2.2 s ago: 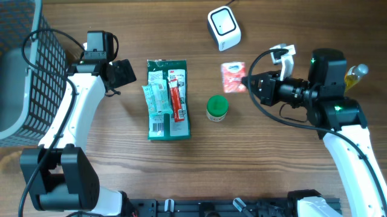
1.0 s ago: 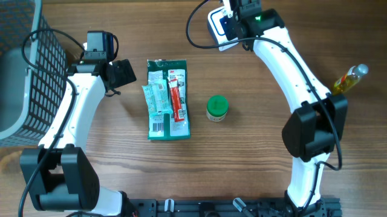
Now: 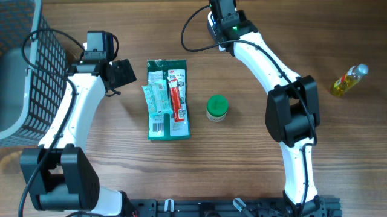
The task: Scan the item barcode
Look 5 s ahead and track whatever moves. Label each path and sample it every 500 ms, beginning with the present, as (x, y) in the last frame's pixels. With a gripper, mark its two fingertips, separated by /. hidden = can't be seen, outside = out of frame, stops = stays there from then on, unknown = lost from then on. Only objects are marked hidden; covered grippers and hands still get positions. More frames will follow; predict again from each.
small pink tissue packet: hidden hidden hidden hidden (290, 90) (284, 115) hidden hidden (323, 118) hidden (331, 118)
robot's right gripper: (234, 22)/(234, 22) (229, 20)/(229, 20) (238, 13)/(238, 13) (285, 28)/(286, 28) (294, 87)/(294, 87) (288, 112)/(288, 112) (320, 106)/(321, 106) (313, 103)/(333, 108) (304, 112)/(304, 112) (317, 123)/(317, 123) (308, 116)/(310, 116)

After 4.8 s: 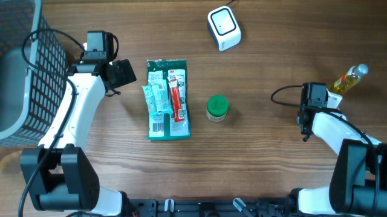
jar with green lid: (217, 108) (217, 108) (217, 108) (217, 108) (217, 108) (217, 108) (217, 108) (216, 108) hidden hidden (218, 100)
robot's right gripper: (324, 125)/(325, 125) (273, 106)/(281, 107) (260, 100)/(268, 101) (255, 90)/(262, 91) (210, 87)/(226, 82) (202, 94)/(230, 86) (204, 99)/(229, 97) (206, 108)/(227, 111) (209, 110)/(229, 108) (207, 107)/(232, 93) (206, 91)/(235, 88)

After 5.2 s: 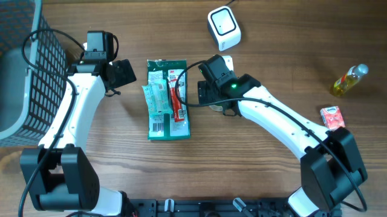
jar with green lid: (218, 100) (216, 101) (213, 105) (212, 107) (212, 107) (212, 107) (211, 107) (210, 106) (206, 99) (207, 95) (223, 90)
robot's right gripper: (205, 90)/(234, 87) (204, 96)/(225, 90) (203, 102)/(221, 99) (197, 102)/(225, 99) (197, 105)/(224, 104) (199, 110)/(224, 108) (201, 110)/(223, 109) (200, 103)/(216, 109) (198, 86)/(206, 103) (197, 85)/(204, 103) (213, 89)/(227, 97)

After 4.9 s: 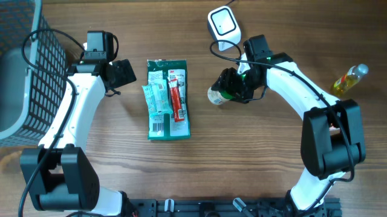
jar with green lid: (221, 93) (231, 71) (236, 65) (238, 61) hidden hidden hidden (226, 9) (264, 21) (302, 90) (311, 92)
robot's right gripper: (213, 89)/(227, 98) (229, 68)/(247, 69) (230, 72)/(249, 74) (226, 39)/(246, 39) (222, 12)/(240, 12) (223, 3)/(241, 4) (219, 9)/(237, 10) (216, 12)/(233, 11) (264, 25)/(285, 27) (294, 89)/(312, 95) (302, 90)/(321, 95)

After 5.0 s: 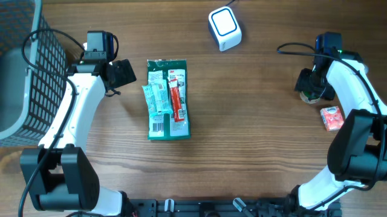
jar with green lid: (311, 92) (310, 94) (309, 96) (310, 95) (313, 97) (319, 99) stops
robot's right gripper: (302, 90)/(321, 95) (299, 90)/(326, 98) (294, 64)/(318, 71) (281, 73)/(283, 74) (299, 93)/(305, 95) (285, 94)/(294, 97) (211, 85)/(221, 88) (164, 92)/(174, 90) (166, 84)/(178, 83) (168, 88)/(180, 86) (175, 89)/(188, 88)

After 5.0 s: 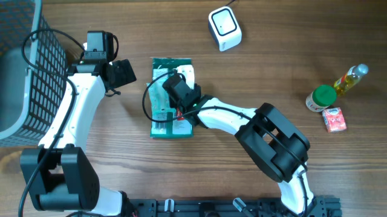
red stick sachet: (179, 99) (187, 99) (190, 104) (193, 109) (194, 110) (192, 109) stops
light teal wipes packet: (160, 96) (166, 94) (167, 94) (169, 95) (166, 95) (160, 96) (155, 96) stops
robot's right gripper: (175, 89)/(188, 88) (199, 84)/(214, 85) (185, 71)/(186, 71) (200, 95)/(200, 95) (204, 99)/(206, 99) (185, 94)/(187, 94) (176, 84)/(181, 84) (204, 93)/(204, 93) (204, 103)/(205, 103) (198, 100)/(199, 100) (199, 99)/(201, 99)

